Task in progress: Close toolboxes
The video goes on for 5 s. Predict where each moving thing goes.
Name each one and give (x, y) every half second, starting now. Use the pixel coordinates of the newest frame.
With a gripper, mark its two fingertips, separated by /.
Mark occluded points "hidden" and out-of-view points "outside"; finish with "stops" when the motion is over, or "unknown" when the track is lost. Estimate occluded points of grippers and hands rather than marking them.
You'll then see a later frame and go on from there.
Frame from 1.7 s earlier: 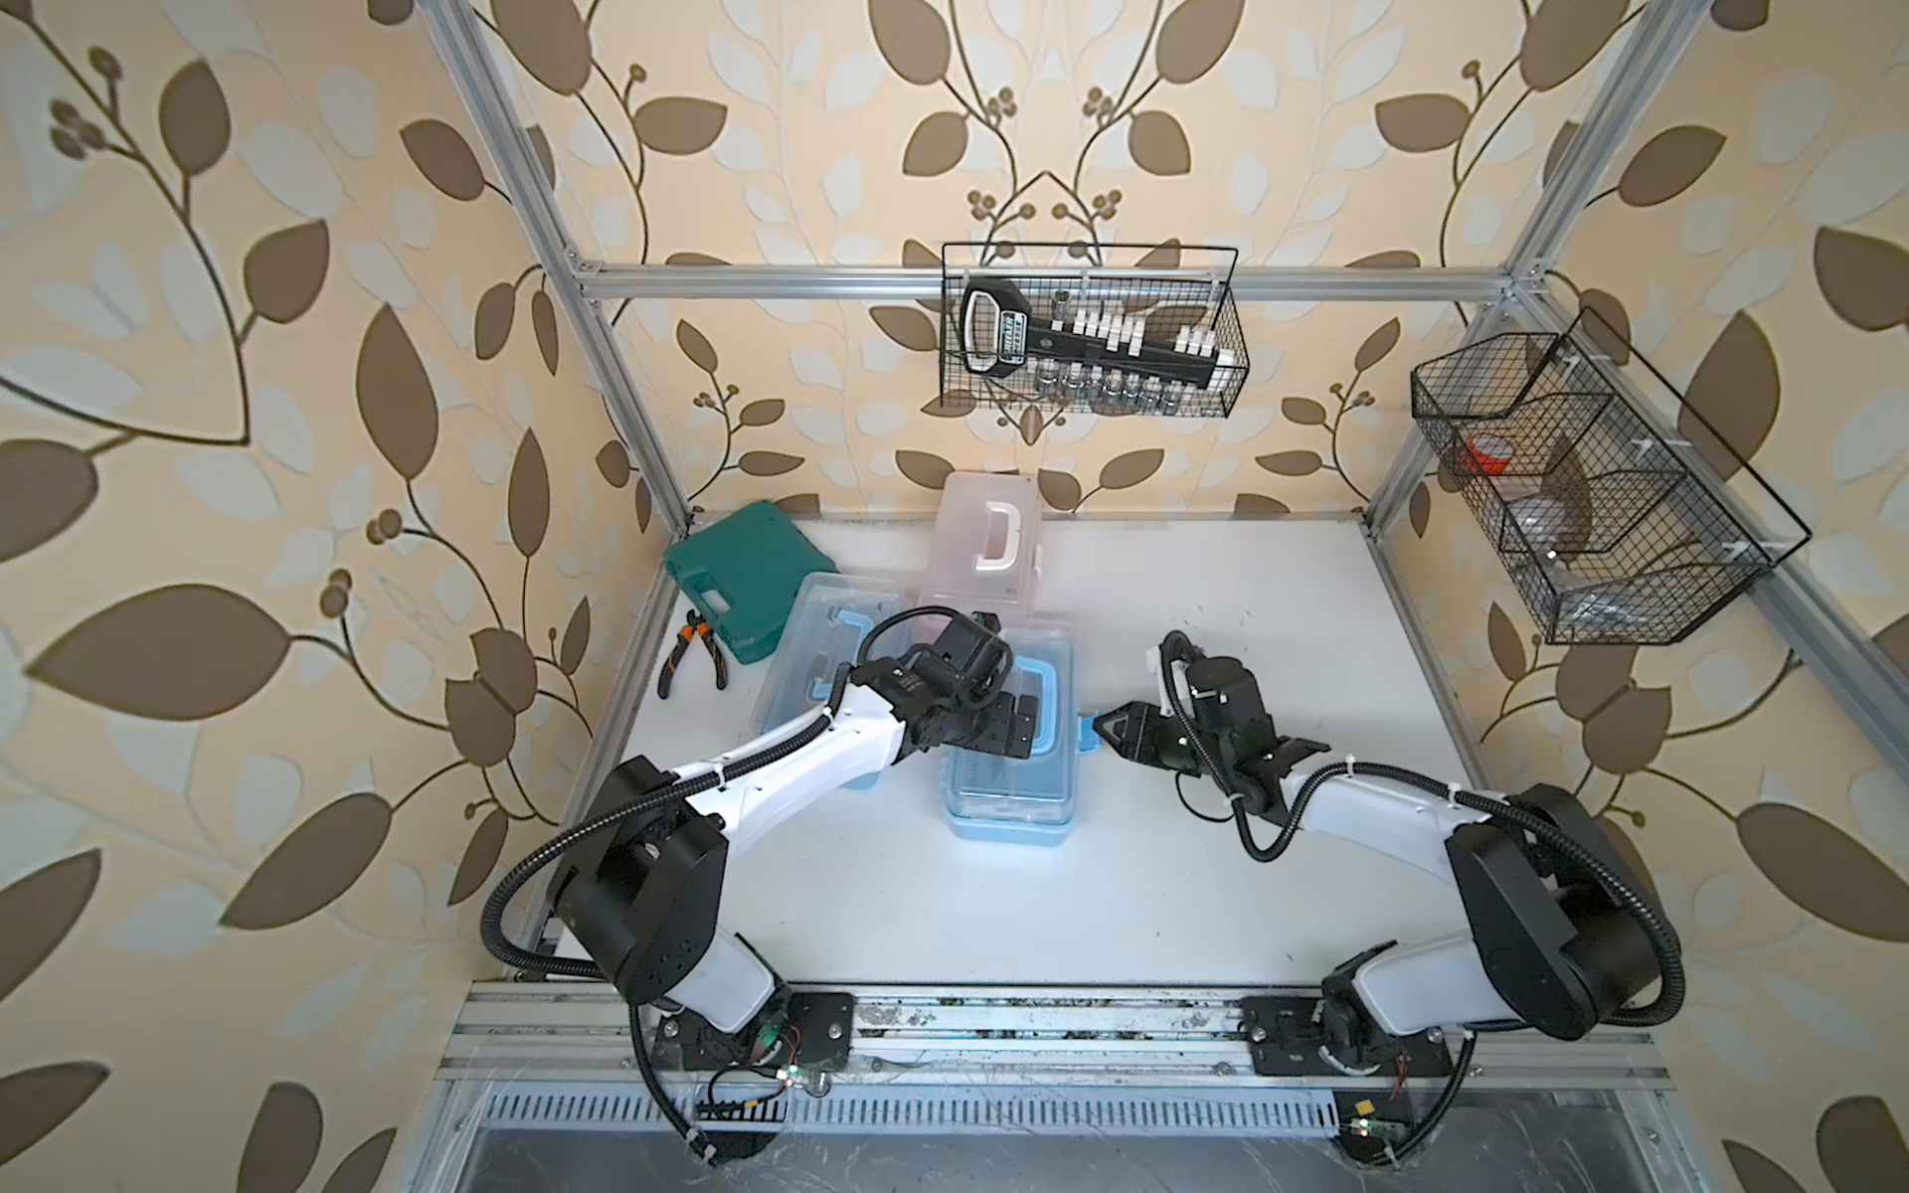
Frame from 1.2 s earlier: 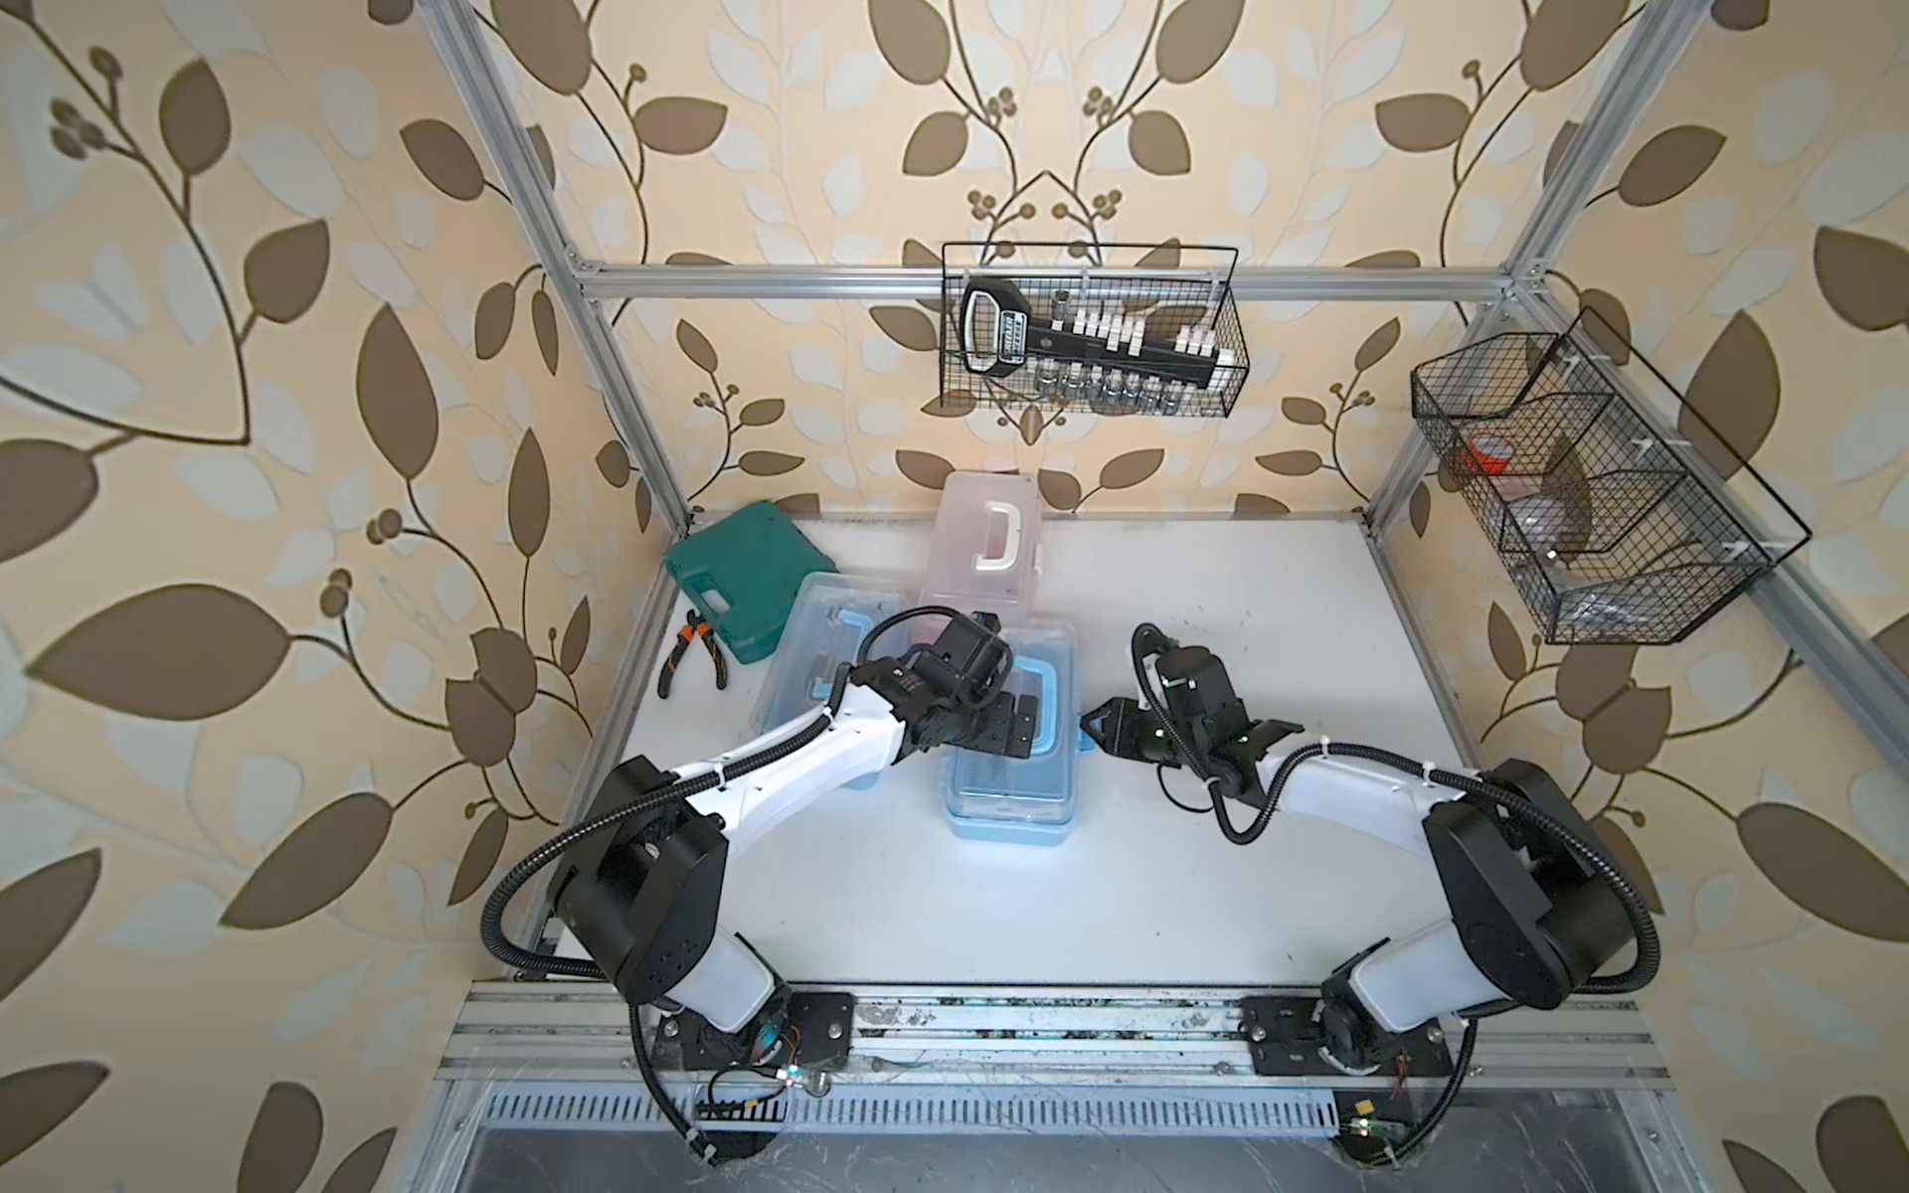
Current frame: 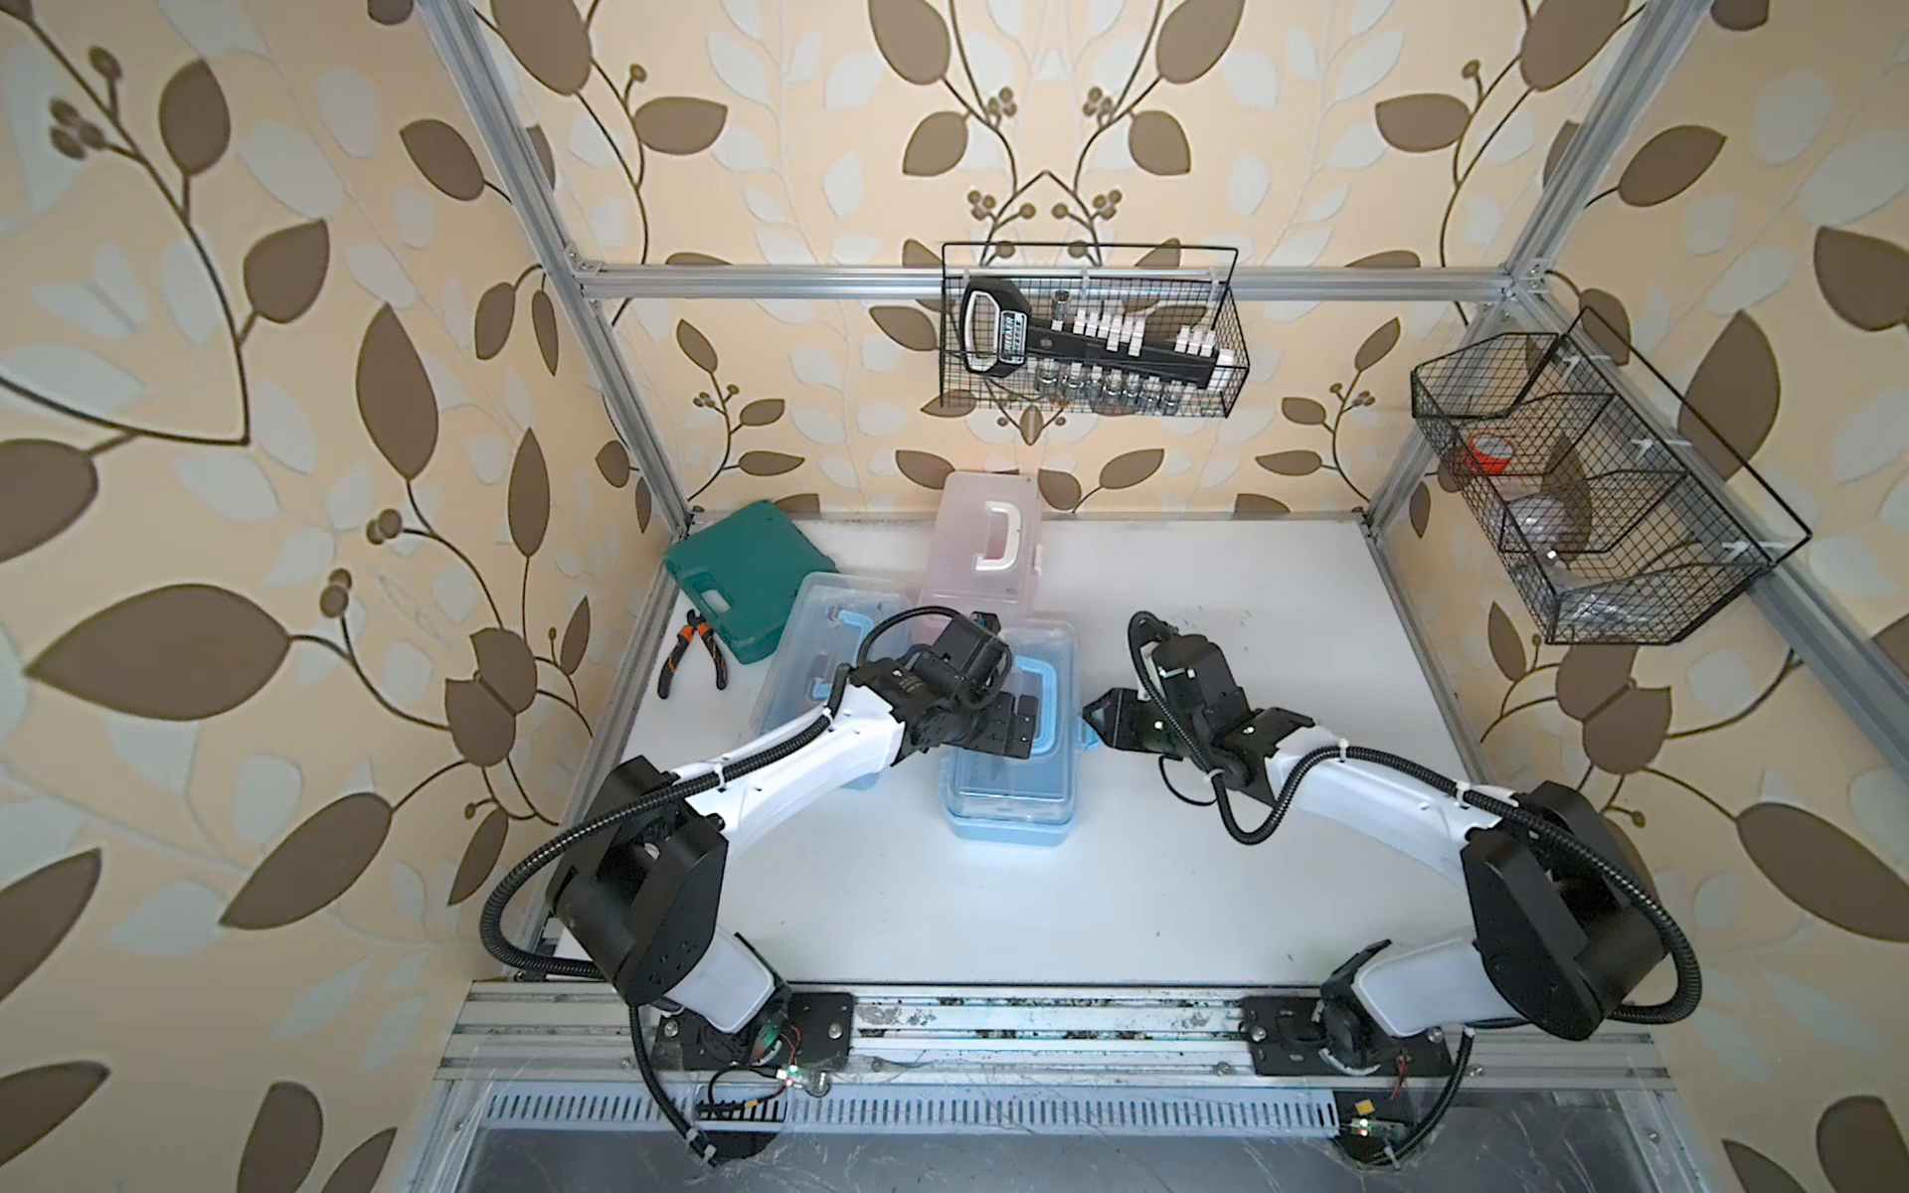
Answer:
robot's right gripper: (1085, 713)/(1102, 715) (1090, 689)/(1113, 693) (1124, 722)/(1145, 728) (1088, 770)/(1111, 771) (1075, 762)/(1104, 762) (1103, 729)/(1138, 731) (1095, 716)/(1128, 717) (1082, 711)/(1096, 716) (1080, 704)/(1089, 709) (1072, 716)/(1086, 719) (1071, 717)/(1084, 720)

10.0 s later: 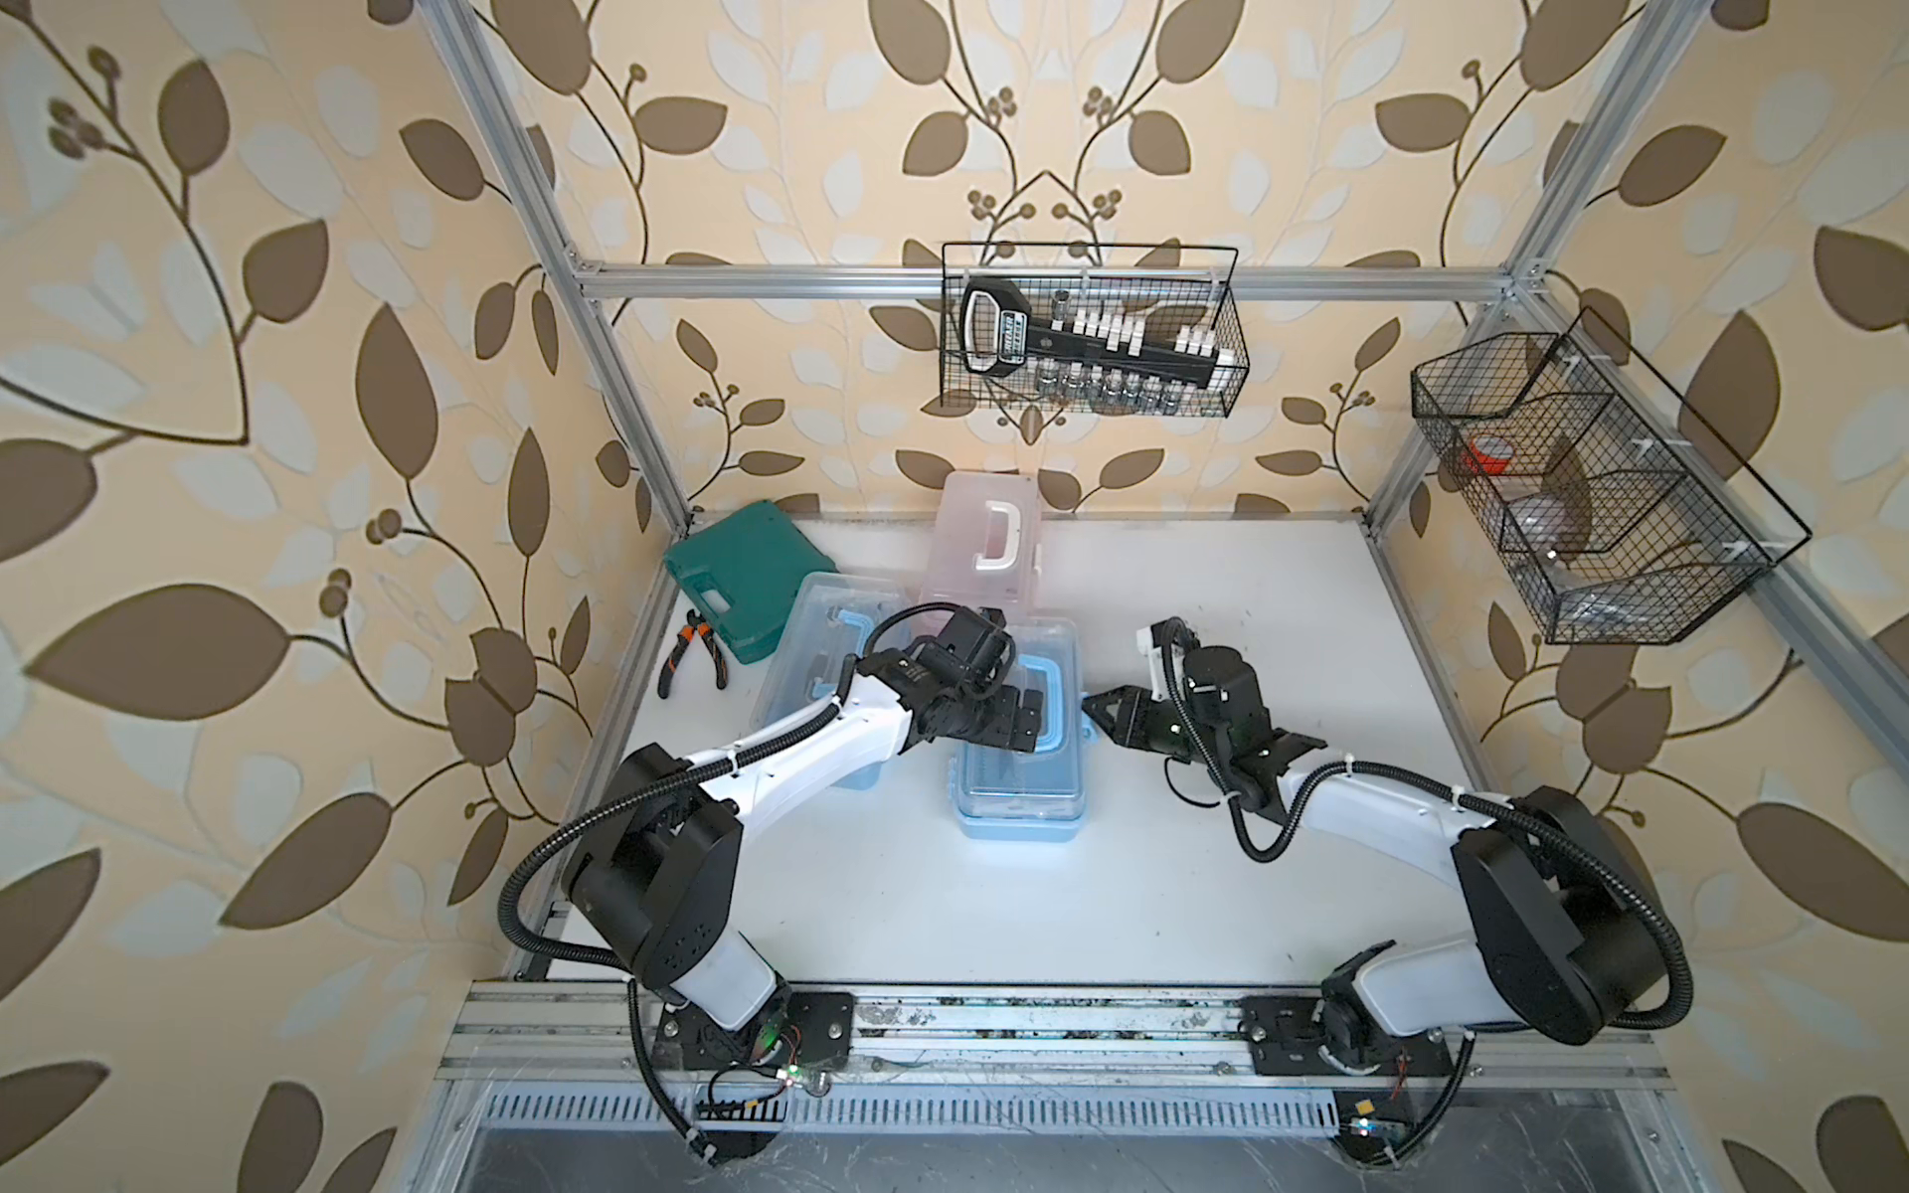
robot's right gripper: (1082, 704)/(1093, 707) (1083, 704)/(1092, 706) (1082, 711)/(1090, 713) (1082, 714)/(1090, 716) (1082, 710)/(1090, 713) (1085, 711)/(1092, 713) (1087, 713)/(1094, 715) (1091, 711)/(1094, 712) (1101, 726)/(1105, 727) (1091, 744)/(1094, 746) (1083, 740)/(1089, 742)

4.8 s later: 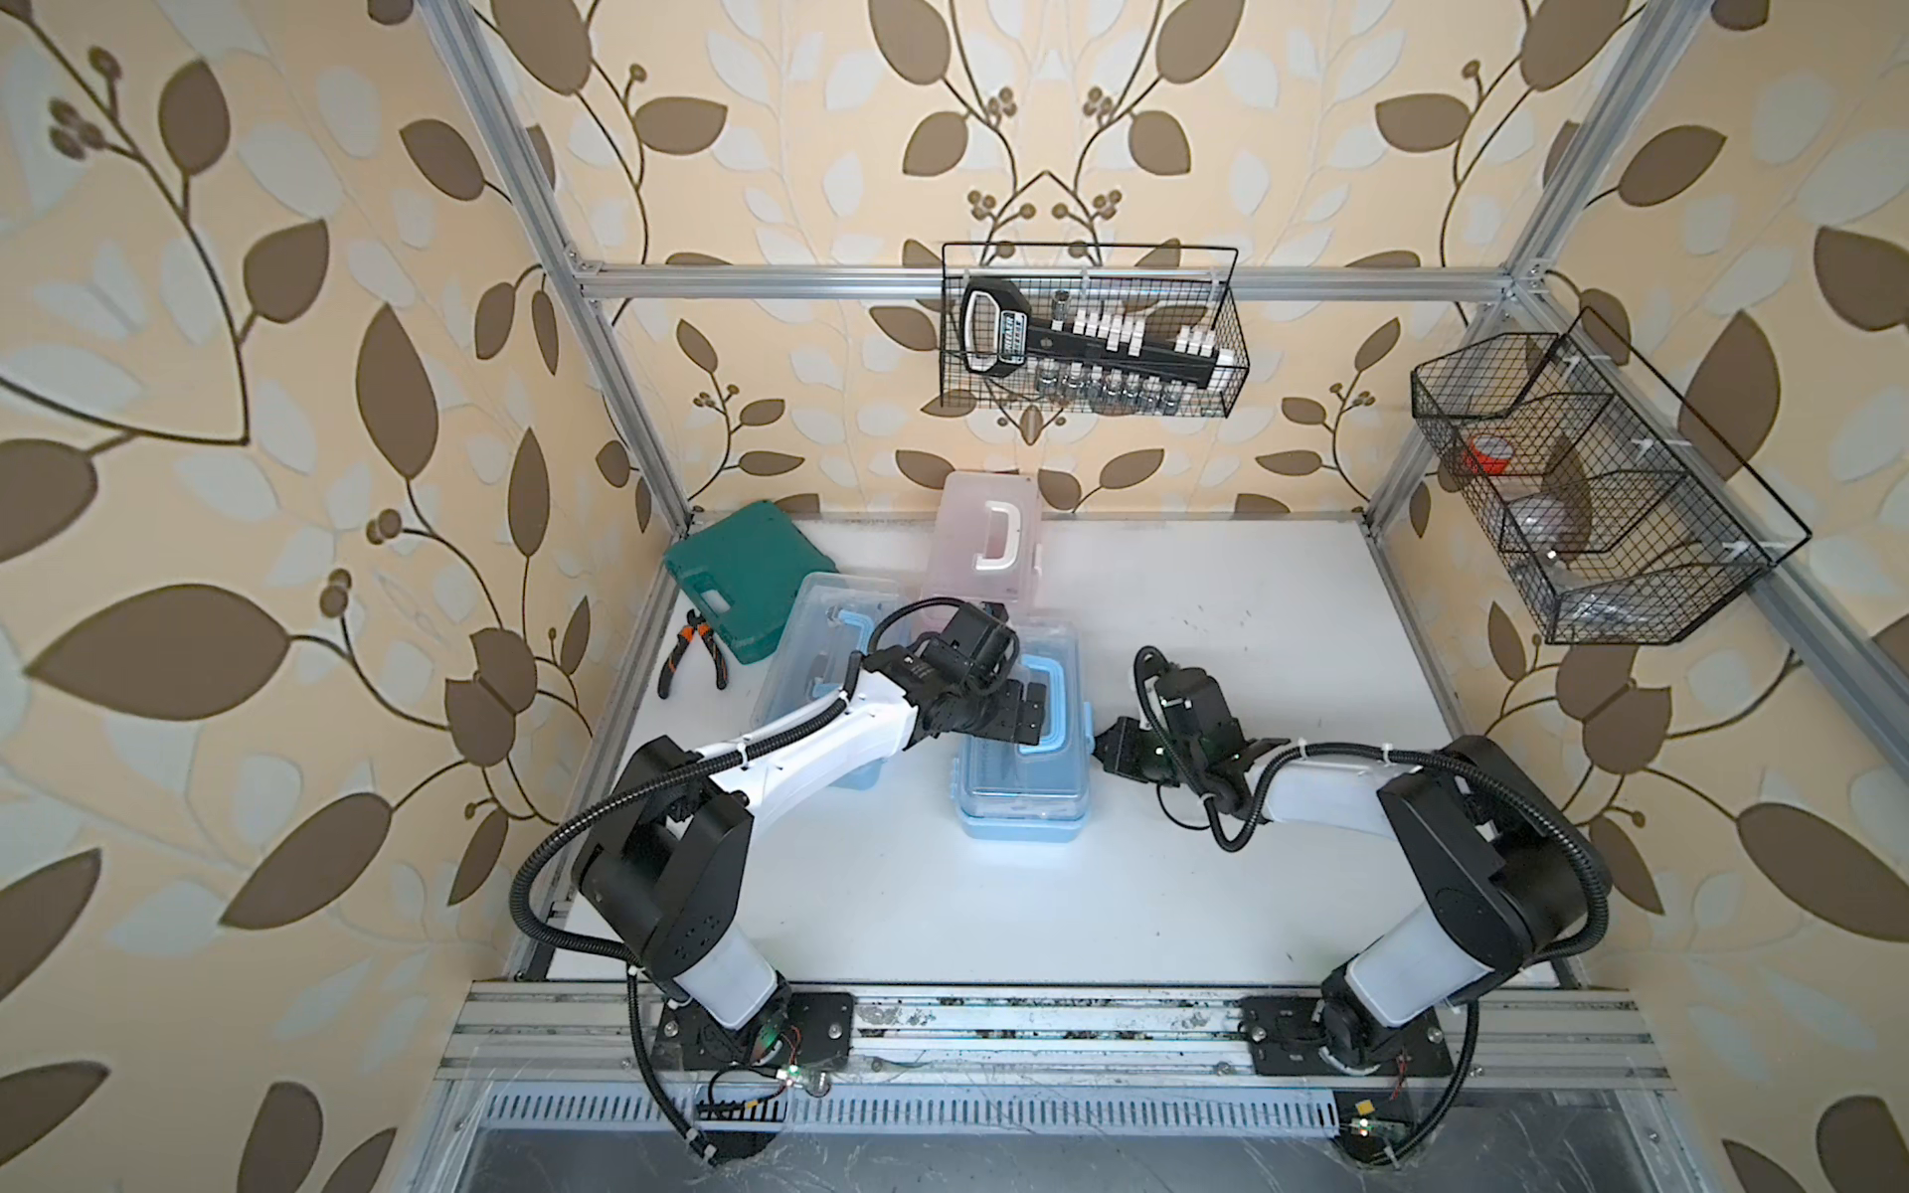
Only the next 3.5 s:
robot's left gripper: (972, 709)/(1043, 721) (974, 702)/(1046, 714) (975, 696)/(1048, 708) (952, 692)/(1026, 710) (842, 702)/(919, 716) (809, 668)/(884, 676) (767, 646)/(841, 645) (757, 632)/(831, 628)
robot's right gripper: (1087, 745)/(1092, 747) (1077, 738)/(1082, 740) (1095, 702)/(1118, 705) (1167, 674)/(1227, 685) (1241, 676)/(1315, 693) (1255, 678)/(1331, 691) stops

